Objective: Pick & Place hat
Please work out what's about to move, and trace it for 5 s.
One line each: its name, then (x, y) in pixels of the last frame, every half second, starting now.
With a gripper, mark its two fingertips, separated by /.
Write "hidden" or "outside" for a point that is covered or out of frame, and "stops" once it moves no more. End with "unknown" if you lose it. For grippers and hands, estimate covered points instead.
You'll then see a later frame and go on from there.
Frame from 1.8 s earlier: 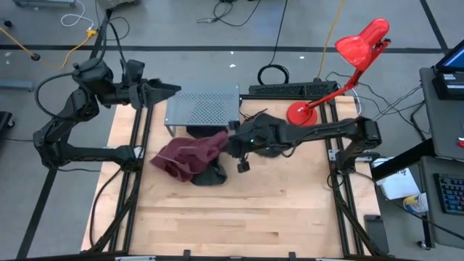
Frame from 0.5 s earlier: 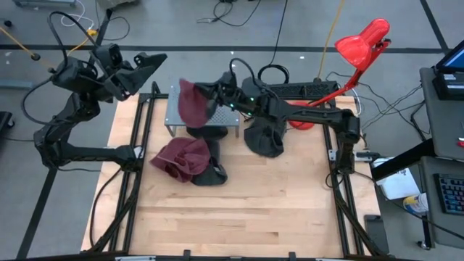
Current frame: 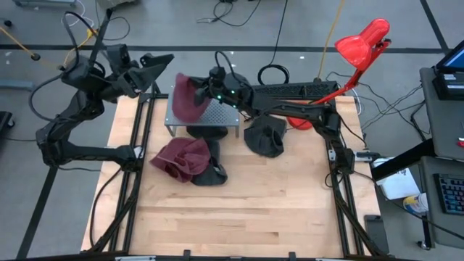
maroon baseball cap: (190, 99) (205, 100) (203, 102) (201, 105) (200, 105) (202, 103) (206, 95) (207, 95) (207, 96) (202, 99) (191, 102)
robot's left gripper: (172, 55)/(164, 66) (177, 53)/(182, 60) (178, 54)/(183, 61) (179, 54)/(183, 61) (171, 42)/(168, 52) (173, 44)/(167, 53) (182, 57)/(186, 63) (188, 62)/(204, 65) (205, 71)/(220, 82) (204, 94)/(212, 109) (195, 101)/(197, 116)
robot's right gripper: (191, 78)/(191, 78) (206, 77)/(206, 77) (213, 81)/(215, 78) (203, 114)/(203, 103) (198, 143)/(195, 134) (196, 122)/(197, 112) (205, 119)/(207, 109) (241, 139)/(243, 129) (248, 138)/(250, 126) (247, 137)/(248, 125) (246, 136)/(246, 123)

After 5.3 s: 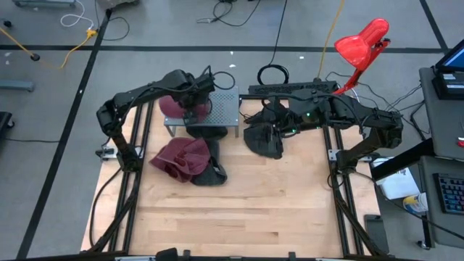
maroon baseball cap: (185, 156) (185, 156) (185, 156) (185, 156) (185, 156) (187, 156) (189, 155) (195, 153) (206, 147) (217, 142) (222, 132)
robot's left gripper: (187, 102)/(189, 114) (184, 98)/(188, 115) (181, 101)/(189, 116) (188, 131)/(192, 146) (174, 151)/(176, 166) (168, 156)/(169, 169) (166, 163)/(166, 163) (180, 168)/(180, 169) (179, 163)/(179, 163) (195, 151)/(195, 151) (184, 148)/(184, 148)
robot's right gripper: (245, 136)/(246, 123) (246, 136)/(246, 123) (244, 136)/(245, 123) (241, 141)/(241, 128) (240, 146)/(240, 133) (240, 147)/(240, 134) (240, 153)/(240, 140) (245, 142)/(246, 126) (249, 141)/(248, 122) (249, 130)/(250, 115) (268, 127)/(265, 112)

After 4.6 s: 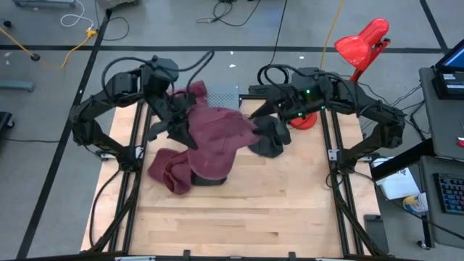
maroon baseball cap: (220, 141) (223, 129) (225, 118) (230, 105) (245, 80) (255, 48) (244, 50) (227, 55) (218, 60) (221, 62) (209, 73)
robot's left gripper: (196, 149)/(196, 149) (185, 143)/(185, 144) (198, 125)/(198, 125) (205, 117)/(204, 117) (211, 94)/(204, 101) (216, 80)/(209, 93) (209, 86)/(199, 98) (206, 83)/(197, 94) (198, 75)/(198, 76) (198, 68)/(198, 68) (188, 73)/(188, 73)
robot's right gripper: (252, 133)/(251, 118) (268, 127)/(264, 113) (259, 136)/(246, 124) (253, 128)/(248, 124) (261, 103)/(261, 102) (253, 78)/(253, 78) (241, 81)/(241, 81) (218, 90)/(218, 90) (217, 88)/(217, 85) (241, 109)/(240, 103) (253, 105)/(253, 98)

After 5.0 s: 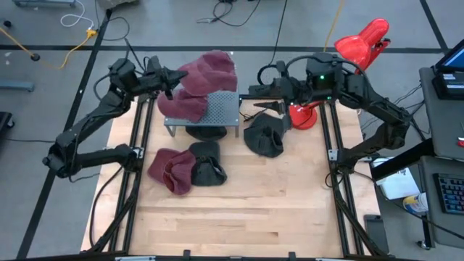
maroon baseball cap: (209, 73) (196, 86) (188, 92) (181, 94) (183, 96) stops
robot's left gripper: (188, 73)/(188, 73) (177, 78)/(177, 78) (168, 78)/(168, 78) (161, 87)/(162, 87) (170, 93)/(170, 92) (169, 94)/(174, 90) (156, 99)/(164, 95) (149, 99)/(157, 96) (158, 92)/(167, 89) (167, 127)/(172, 134) (164, 162)/(160, 173)
robot's right gripper: (253, 105)/(253, 98) (255, 108)/(254, 101) (255, 108)/(254, 101) (255, 108)/(254, 101) (253, 108)/(252, 101) (253, 109)/(253, 102) (254, 109)/(253, 102) (254, 109)/(253, 102) (253, 108)/(252, 101) (250, 110)/(250, 103) (245, 113)/(244, 107)

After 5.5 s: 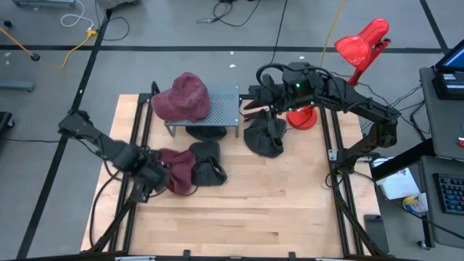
maroon baseball cap: (173, 170) (173, 170) (179, 177) (185, 178) (188, 152) (200, 120) (216, 96) (231, 82) (243, 68) (249, 54) (255, 40)
robot's left gripper: (155, 177)/(151, 188) (160, 177)/(159, 187) (161, 184)/(160, 186) (165, 196)/(165, 196) (163, 173)/(163, 173) (174, 133)/(174, 134) (201, 103)/(201, 103) (205, 85)/(204, 87) (202, 71)/(199, 74) (213, 59)/(212, 61) (220, 62)/(216, 65)
robot's right gripper: (244, 116)/(244, 110) (244, 118)/(243, 111) (243, 118)/(243, 112) (254, 121)/(253, 115) (253, 136)/(250, 122) (247, 120)/(238, 107) (251, 102)/(240, 89) (249, 96)/(245, 91) (260, 85)/(260, 85) (263, 53)/(263, 52) (262, 60)/(262, 59)

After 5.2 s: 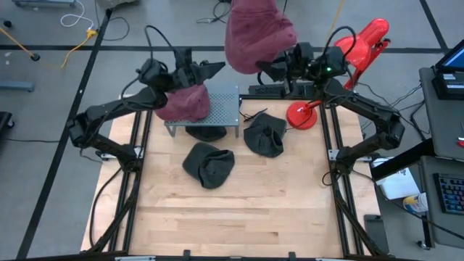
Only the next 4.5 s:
maroon baseball cap: (257, 34) (254, 36) (250, 38) (246, 40) (230, 44) (207, 75) (184, 85) (179, 81) (179, 87) (181, 90)
robot's left gripper: (224, 65)/(219, 67) (225, 63)/(220, 66) (224, 63)/(221, 64) (216, 61)/(216, 62) (203, 59)/(203, 59) (183, 74)/(183, 74) (164, 80)/(164, 80) (157, 75)/(157, 75) (161, 82)/(161, 81) (164, 86)/(165, 86)
robot's right gripper: (258, 62)/(257, 61) (247, 64)/(247, 64) (240, 64)/(240, 64) (235, 72)/(235, 71) (246, 111)/(241, 100) (259, 115)/(253, 102) (259, 115)/(253, 101) (259, 116)/(252, 103) (256, 121)/(250, 109) (255, 124)/(250, 113)

